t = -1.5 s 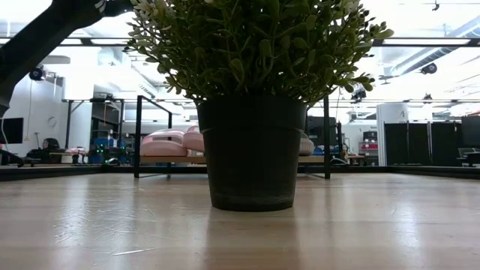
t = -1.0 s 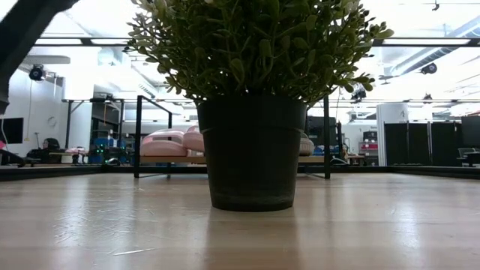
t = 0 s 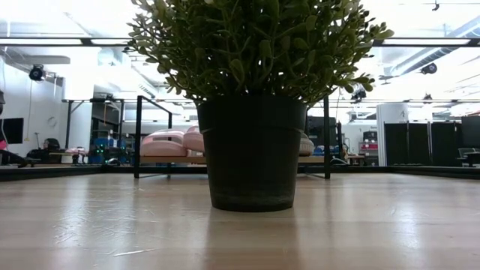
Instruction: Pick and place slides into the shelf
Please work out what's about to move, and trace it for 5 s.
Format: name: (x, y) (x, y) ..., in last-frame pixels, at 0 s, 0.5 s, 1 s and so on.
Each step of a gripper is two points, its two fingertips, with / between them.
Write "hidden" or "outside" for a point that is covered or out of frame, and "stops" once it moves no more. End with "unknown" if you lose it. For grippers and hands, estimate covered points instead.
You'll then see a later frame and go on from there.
left gripper: outside outside outside outside outside outside outside outside (110, 6)/(106, 5) (114, 35)/(111, 33) (117, 63)/(115, 60)
right gripper: outside outside outside outside outside outside outside outside (388, 3)/(392, 2) (386, 16)/(389, 15) (383, 29)/(385, 27)

